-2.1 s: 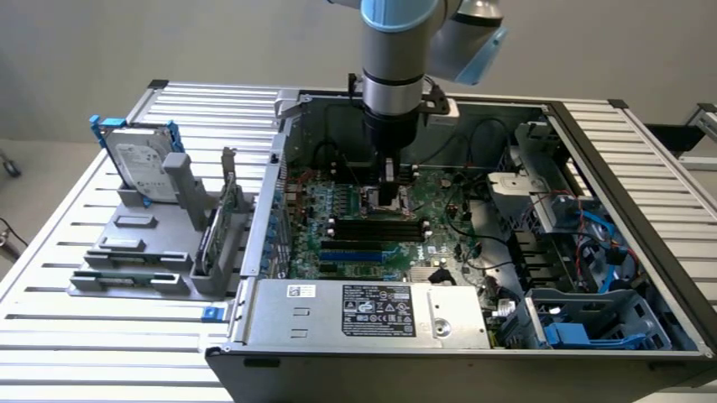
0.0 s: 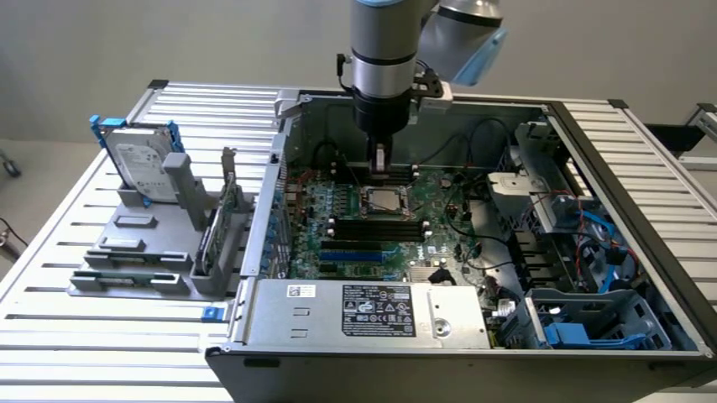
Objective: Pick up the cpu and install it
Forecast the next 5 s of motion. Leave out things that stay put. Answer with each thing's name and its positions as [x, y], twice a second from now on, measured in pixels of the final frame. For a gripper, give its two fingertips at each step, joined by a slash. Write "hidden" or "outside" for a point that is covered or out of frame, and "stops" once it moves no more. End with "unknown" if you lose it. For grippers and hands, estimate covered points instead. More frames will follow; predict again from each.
gripper: [378, 185]/[378, 184] [374, 183]/[374, 183] [374, 183]/[374, 182] [374, 183]/[374, 182] [374, 182]/[374, 182] [387, 182]/[387, 182] [401, 180]/[401, 180] [416, 176]/[416, 176] [431, 172]/[431, 172] [446, 171]/[446, 171] [457, 173]/[457, 172]

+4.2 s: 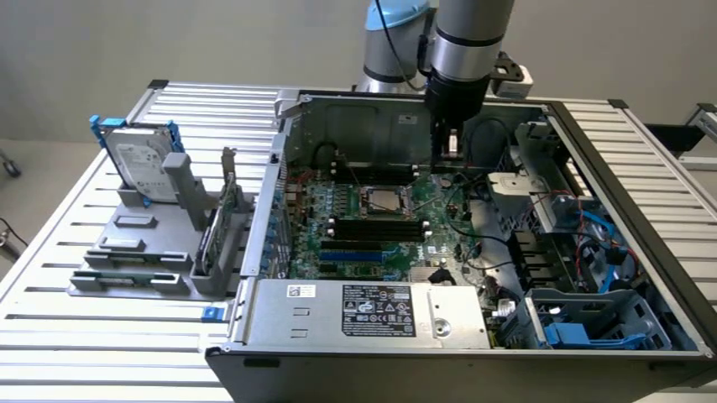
metal CPU socket load plate: [429, 194] [429, 194] [429, 194] [429, 194] [429, 194] [429, 194] [429, 194] [427, 192] [425, 190] [420, 189] [413, 190]
gripper: [437, 172]/[437, 171] [451, 171]/[451, 171] [458, 175]/[458, 175] [458, 184]/[458, 183] [457, 189]/[457, 188] [453, 189]/[453, 189] [451, 187]/[451, 186] [449, 186]/[449, 186] [444, 186]/[444, 185] [437, 186]/[437, 185] [429, 185]/[429, 185]

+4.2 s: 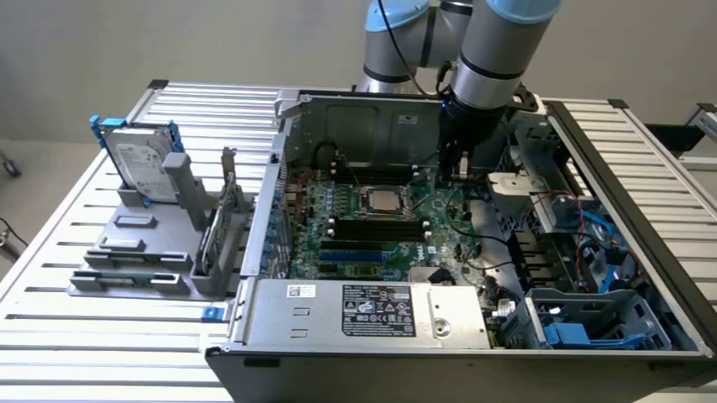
metal CPU socket load plate: [425, 189] [417, 190] [410, 190] [402, 191] [395, 191] [391, 193] [390, 194] [389, 196] stops
gripper: [441, 186]/[441, 185] [434, 185]/[434, 185] [427, 185]/[427, 185] [421, 185]/[421, 185] [416, 185]/[416, 185] [414, 185]/[414, 185] [407, 186]/[407, 185] [400, 187]/[400, 186] [394, 188]/[394, 188] [384, 189]/[384, 189] [373, 190]/[373, 190]

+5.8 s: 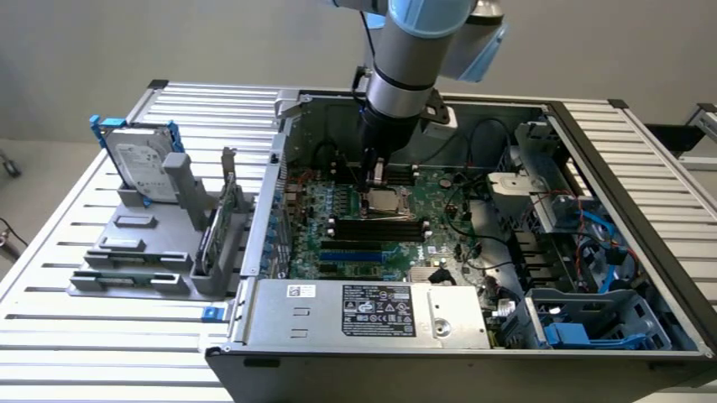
gripper: [364, 191]/[364, 190] [364, 191]/[364, 191] [363, 193]/[363, 193] [363, 196]/[363, 196] [363, 197]/[363, 197] [363, 194]/[363, 194] [360, 192]/[360, 192] [352, 192]/[352, 191] [346, 189]/[346, 189] [341, 184]/[341, 184] [339, 180]/[339, 179]

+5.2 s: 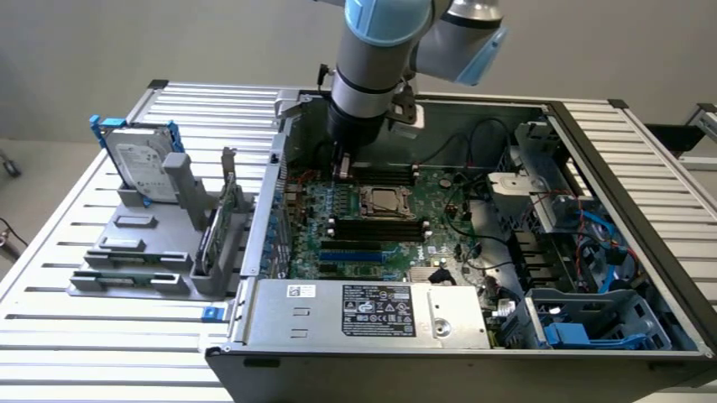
gripper: [339, 178]/[339, 178] [339, 176]/[339, 175] [339, 172]/[339, 172] [339, 168]/[339, 168] [340, 166]/[340, 166] [340, 164]/[340, 164] [340, 164]/[340, 163] [341, 163]/[341, 163] [341, 163]/[341, 162] [342, 163]/[342, 163] [347, 164]/[347, 163]

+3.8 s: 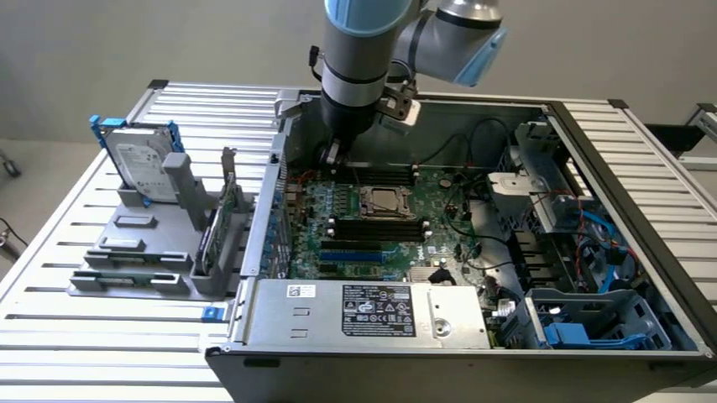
thin metal socket lever: [353, 167] [356, 167] [358, 167] [361, 167] [364, 167] [368, 169] [372, 170] [376, 172] stops
gripper: [341, 163]/[341, 163] [341, 163]/[342, 163] [345, 163]/[345, 163] [351, 164]/[352, 163] [358, 164]/[358, 163] [363, 164]/[363, 164] [365, 166]/[365, 166] [367, 170]/[367, 169] [368, 174]/[369, 174] stops

